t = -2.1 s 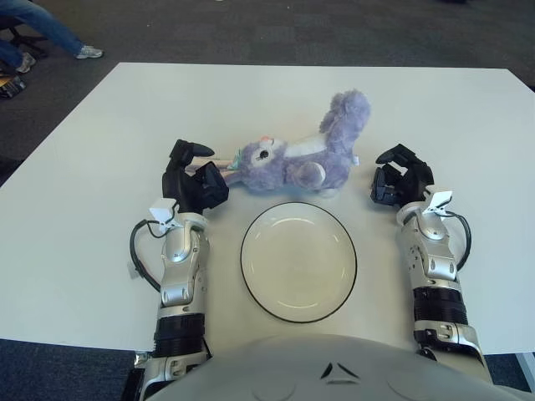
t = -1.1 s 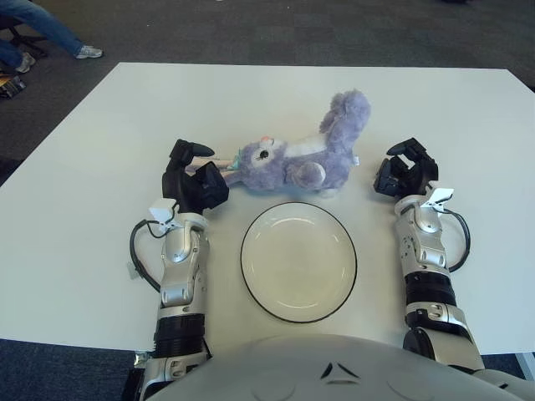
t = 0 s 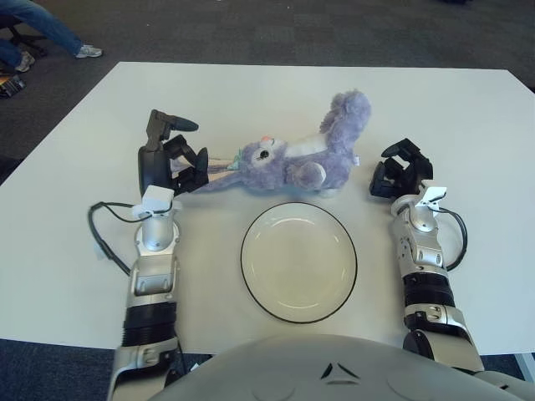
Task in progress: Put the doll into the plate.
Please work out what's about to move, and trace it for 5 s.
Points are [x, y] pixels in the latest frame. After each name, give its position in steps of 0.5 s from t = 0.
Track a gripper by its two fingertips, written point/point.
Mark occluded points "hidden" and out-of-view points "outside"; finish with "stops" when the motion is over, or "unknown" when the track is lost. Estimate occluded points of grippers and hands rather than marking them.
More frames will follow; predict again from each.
purple plush rabbit doll: [303, 155] [303, 155] [303, 155] [303, 155] [304, 156] [305, 157] [309, 158] [312, 158] [316, 159] [319, 159] [322, 160]
left gripper: [205, 149]/[198, 127] [213, 151]/[188, 88] [222, 152]/[201, 62] [234, 160]/[228, 74] [245, 171]/[246, 93] [256, 183]/[262, 115] [265, 189]/[272, 121] [275, 195]/[283, 127] [284, 201]/[293, 133] [290, 201]/[297, 137] [295, 201]/[301, 141]

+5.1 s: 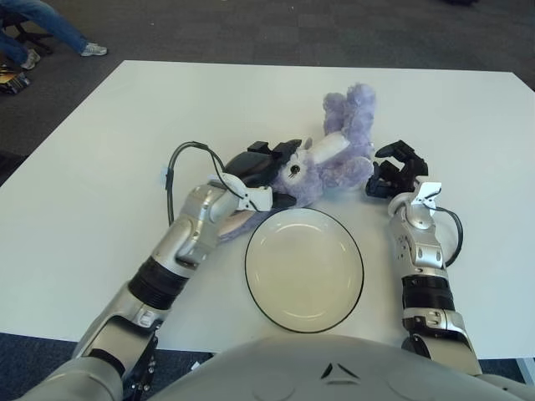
purple plush rabbit doll: [323, 160] [327, 156] [327, 155] [318, 145] [308, 135] [308, 135] [314, 140] [314, 143] [313, 142] [312, 139] [311, 138]
left gripper: [296, 200]/[302, 142] [304, 196]/[304, 146] [302, 196]/[302, 148] [292, 188]/[288, 144] [280, 181]/[275, 139] [273, 179]/[267, 139] [267, 178]/[259, 143] [259, 182]/[252, 150] [251, 184]/[247, 149] [252, 176]/[243, 139] [259, 165]/[246, 125]

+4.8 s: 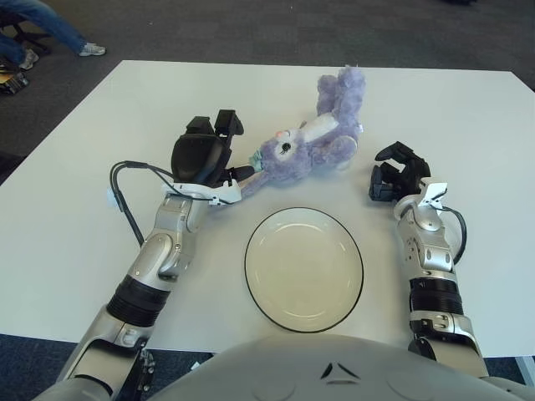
purple plush rabbit doll: [311, 138] [311, 138] [311, 138] [311, 138] [310, 138] [310, 139] [309, 140] [309, 135] [310, 130] [307, 125] [305, 123]
left gripper: [254, 170]/[242, 131] [266, 159]/[252, 115] [273, 157]/[262, 106] [285, 162]/[275, 105] [294, 170]/[284, 109] [301, 179]/[293, 115] [307, 185]/[300, 120] [312, 174]/[301, 112] [314, 165]/[302, 105] [308, 163]/[300, 105] [302, 160]/[296, 110]

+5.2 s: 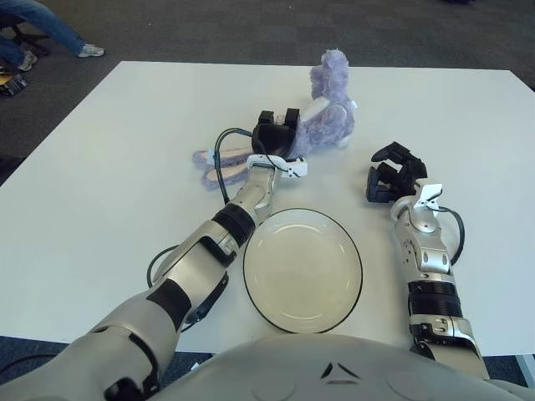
purple plush rabbit doll: [304, 123] [304, 124] [303, 124] [302, 124] [301, 125] [300, 126] [294, 126] [286, 116] [278, 100] [276, 99] [287, 126]
left gripper: [299, 158]/[294, 113] [297, 158]/[294, 113] [295, 157]/[293, 113] [291, 157]/[291, 114] [286, 157]/[289, 114] [282, 156]/[288, 115] [274, 156]/[280, 115] [266, 154]/[269, 107] [258, 150]/[256, 94] [251, 156]/[247, 96] [248, 185]/[250, 120]

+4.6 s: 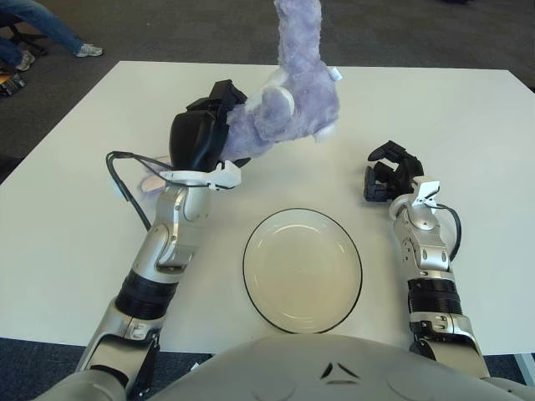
purple plush rabbit doll: [276, 100] [289, 133] [299, 187] [304, 214] [306, 223] [307, 225] [305, 217] [302, 208] [304, 208] [311, 219] [318, 230]
left gripper: [250, 159]/[245, 98] [247, 192]/[251, 125] [237, 234]/[264, 169] [233, 254]/[271, 190] [234, 260]/[273, 197] [237, 263]/[275, 195] [245, 259]/[276, 180] [252, 255]/[278, 166] [247, 246]/[270, 150] [222, 230]/[249, 133] [197, 213]/[228, 116]

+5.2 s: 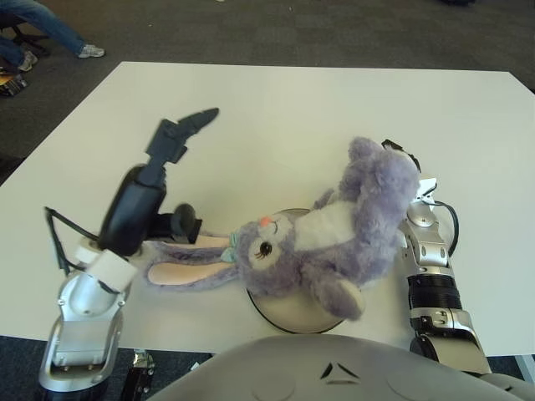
left gripper: [187, 206]/[219, 109] [102, 114]/[110, 37] [105, 91]/[124, 51] [137, 99]/[153, 77] [163, 119]/[175, 104] [190, 138]/[197, 131] [200, 152]/[206, 147] [205, 160]/[211, 154] [205, 158]/[210, 152] [202, 154]/[208, 148] [201, 151]/[206, 145]

